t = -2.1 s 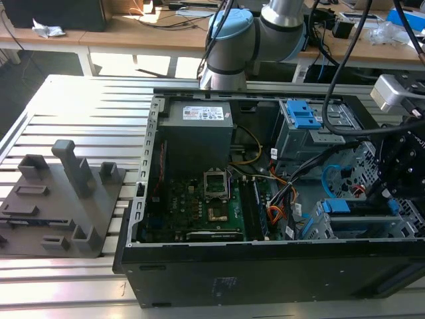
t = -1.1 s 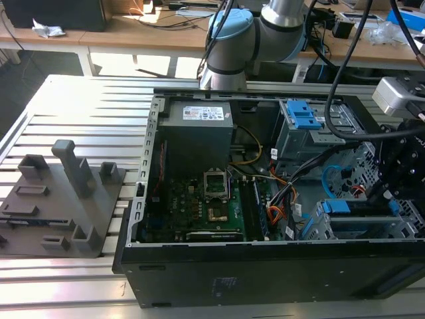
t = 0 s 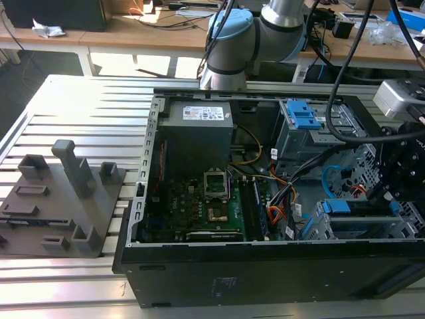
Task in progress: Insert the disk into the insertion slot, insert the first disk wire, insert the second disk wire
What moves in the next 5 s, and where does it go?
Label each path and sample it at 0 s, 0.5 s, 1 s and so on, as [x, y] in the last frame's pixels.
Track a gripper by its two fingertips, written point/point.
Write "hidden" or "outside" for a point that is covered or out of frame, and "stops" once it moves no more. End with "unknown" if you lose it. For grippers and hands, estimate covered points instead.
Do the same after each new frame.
gripper: [377, 197]/[379, 201] [376, 195]/[380, 203] [380, 190]/[384, 198] [390, 178]/[395, 186] [394, 173]/[400, 181] [399, 167]/[405, 175] [405, 160]/[411, 168] [409, 162]/[409, 162] [409, 162]/[409, 162] [409, 162]/[409, 162] [403, 161]/[403, 161]

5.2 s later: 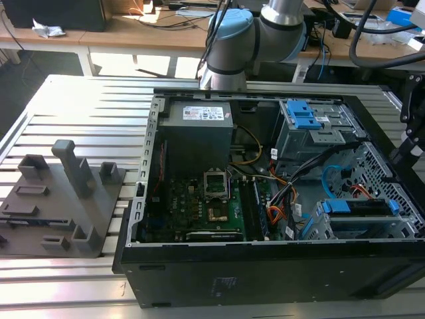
gripper: [399, 161]/[399, 161] [392, 162]/[392, 162] [385, 163]/[386, 163] [381, 167]/[381, 168] [376, 174]/[376, 174] [371, 175]/[371, 175] [369, 175]/[369, 175] [369, 176]/[369, 177] [369, 176]/[370, 177] [364, 170]/[375, 182] [357, 160]/[369, 173]

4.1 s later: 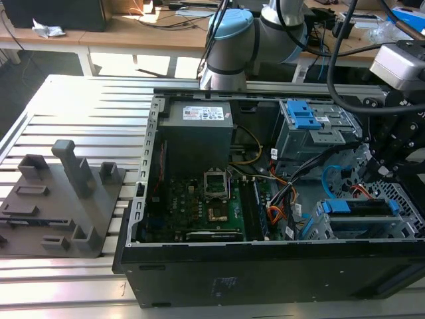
gripper: [368, 175]/[370, 178] [362, 168]/[375, 182] [356, 159]/[368, 171] [349, 157]/[361, 169] [346, 160]/[357, 173] [344, 163]/[355, 175] [342, 166]/[352, 179] [341, 167]/[351, 179] [345, 172]/[347, 175] stops

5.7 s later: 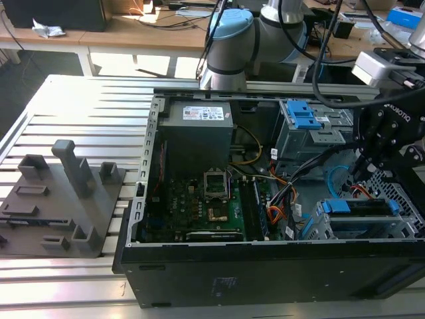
blue SATA data cable: [340, 181] [345, 184] [349, 188] stops
gripper: [360, 174]/[362, 177] [367, 184]/[370, 188] [373, 193]/[376, 196] [373, 193]/[376, 196] [367, 192]/[370, 195] [365, 191]/[367, 195] [364, 192]/[366, 196] [365, 194]/[367, 197] [365, 195]/[367, 198] stops

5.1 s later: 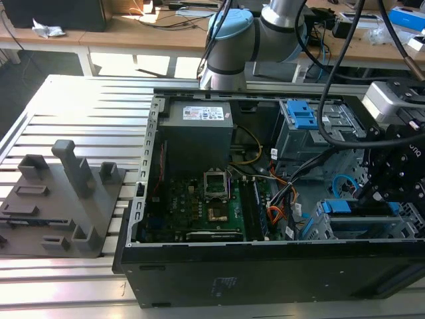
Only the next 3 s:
gripper: [366, 198]/[368, 201] [366, 199]/[368, 202] [365, 198]/[369, 204] [366, 196]/[370, 203] [374, 186]/[378, 193] [381, 181]/[382, 182] [384, 178]/[384, 179]

